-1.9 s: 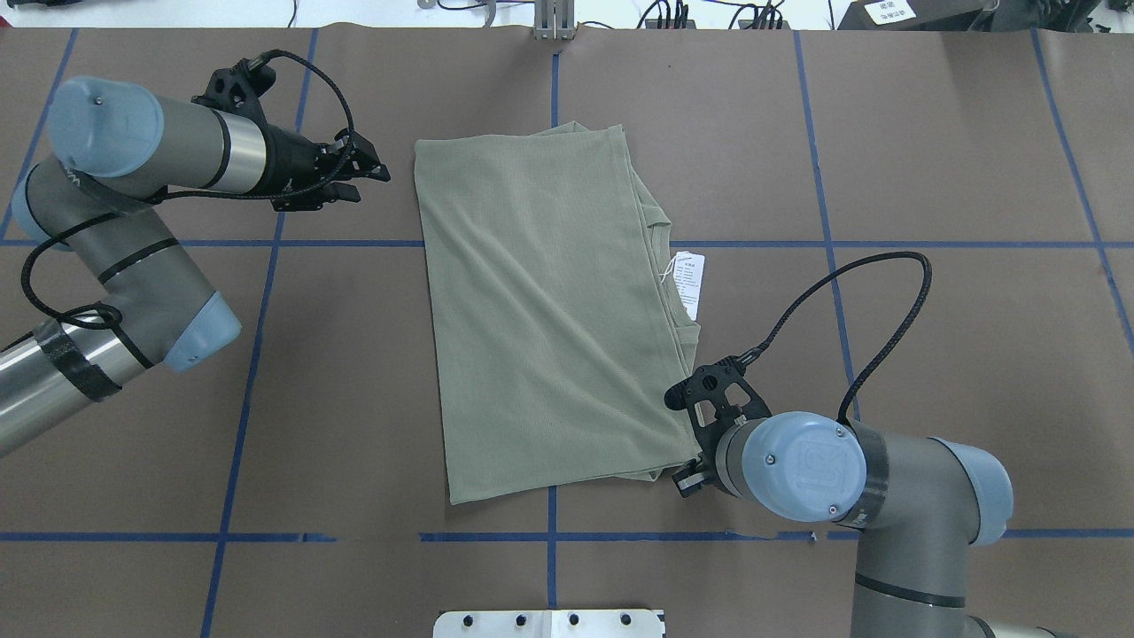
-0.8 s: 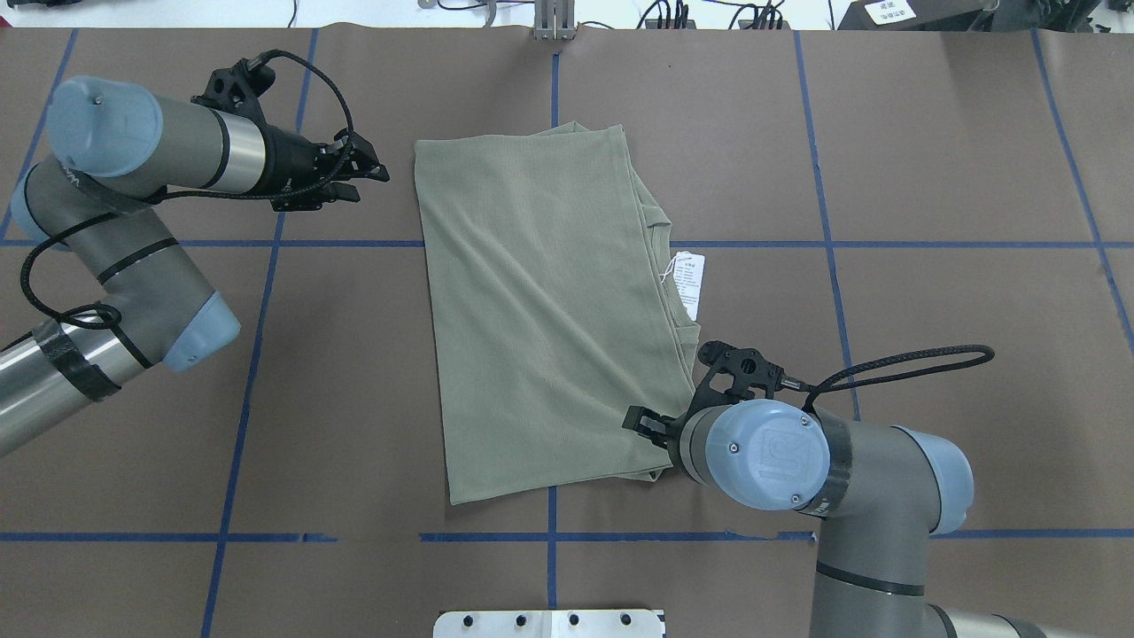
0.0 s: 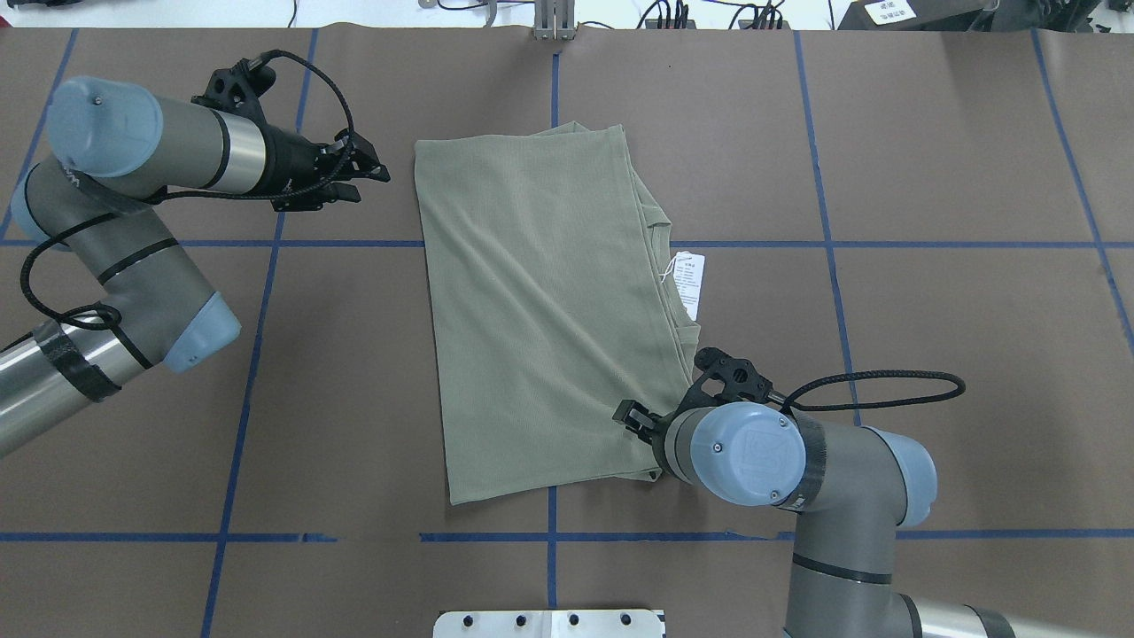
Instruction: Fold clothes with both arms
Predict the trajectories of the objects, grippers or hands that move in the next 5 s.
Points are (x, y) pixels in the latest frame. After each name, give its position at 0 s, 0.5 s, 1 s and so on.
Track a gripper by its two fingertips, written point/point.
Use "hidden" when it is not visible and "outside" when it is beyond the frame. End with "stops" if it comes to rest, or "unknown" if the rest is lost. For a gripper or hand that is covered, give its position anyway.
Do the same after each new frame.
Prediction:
olive green shirt: (551, 310) (551, 310) (551, 311) (553, 319) (554, 326) (555, 330) (555, 330) (555, 330) (555, 330) (558, 365) (562, 375)
robot's left gripper: (360, 193)/(387, 175) (359, 193)/(387, 174) (355, 199)/(382, 179) (387, 283)/(412, 257) (423, 402)/(453, 370) (436, 488)/(469, 457) (435, 510)/(468, 479) (436, 515)/(466, 487) (451, 504)/(458, 497) (437, 529)/(438, 527) (442, 500)/(443, 498)
robot's right gripper: (632, 426)/(684, 459) (648, 447)/(660, 455) (646, 437)/(650, 440) (644, 450)/(648, 453) (640, 474)/(644, 477) (640, 475)/(644, 479) (640, 476)/(644, 479) (638, 476)/(642, 479) (637, 476)/(641, 479) (644, 506)/(648, 509) (662, 491)/(666, 495)

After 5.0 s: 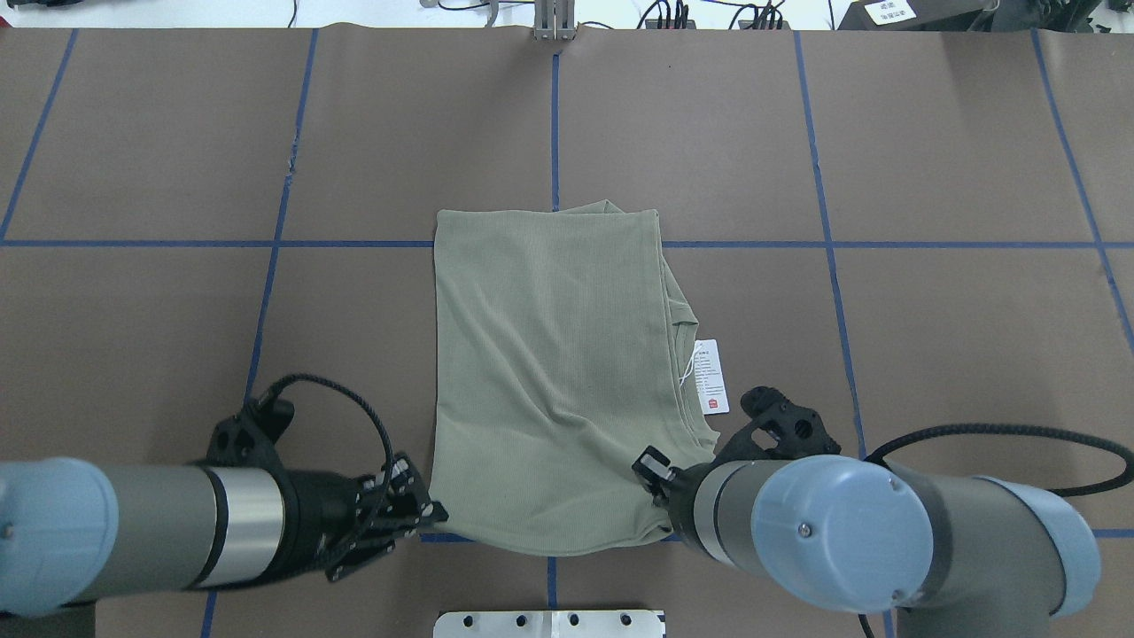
olive green shirt: (562, 381) (560, 323) (558, 307) (548, 288) (533, 268) stops
robot's left gripper: (440, 516)/(442, 514) (457, 310)/(458, 308) (444, 231)/(446, 230) (427, 170)/(430, 167) (377, 143)/(410, 121) (312, 139)/(346, 123) (259, 139)/(292, 126) (254, 139)/(288, 125) (255, 139)/(288, 126) (213, 147)/(248, 137) (50, 138)/(89, 143)
robot's right gripper: (661, 501)/(666, 505) (652, 345)/(657, 349) (629, 246)/(632, 250) (605, 182)/(633, 197) (637, 128)/(695, 147) (648, 145)/(705, 164) (599, 224)/(606, 227) (587, 244)/(587, 244) (674, 177)/(674, 177) (779, 137)/(779, 137) (955, 135)/(968, 135)

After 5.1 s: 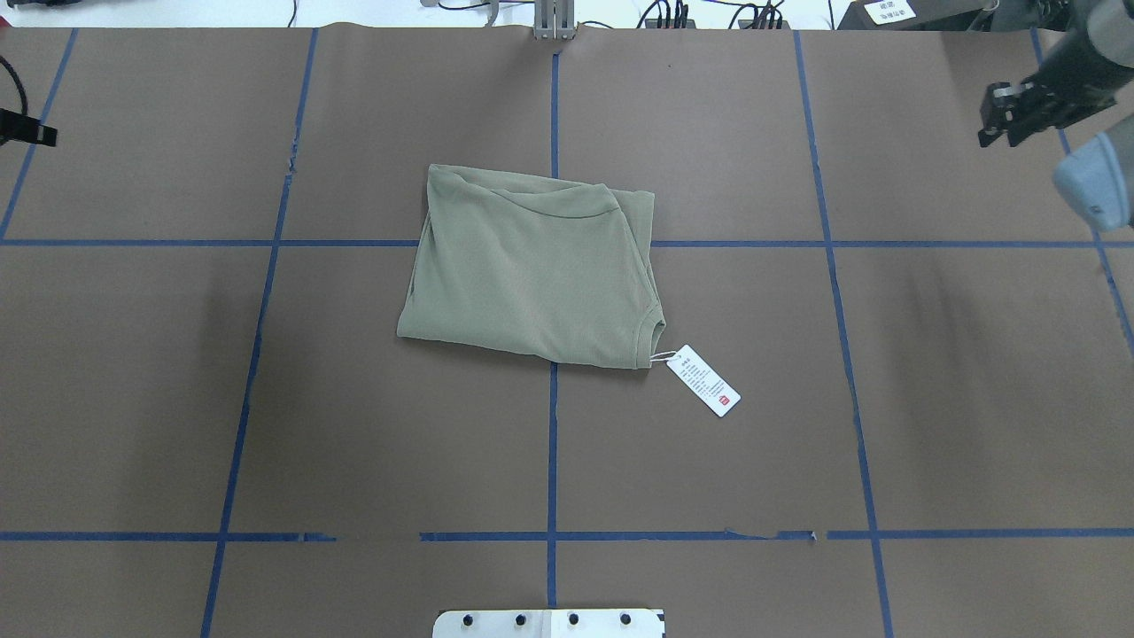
robot's left gripper: (13, 131)/(54, 139) outside outside outside outside outside outside outside outside outside outside
robot's right gripper: (984, 141)/(1009, 140) (1112, 163)/outside outside outside outside outside outside outside outside stops

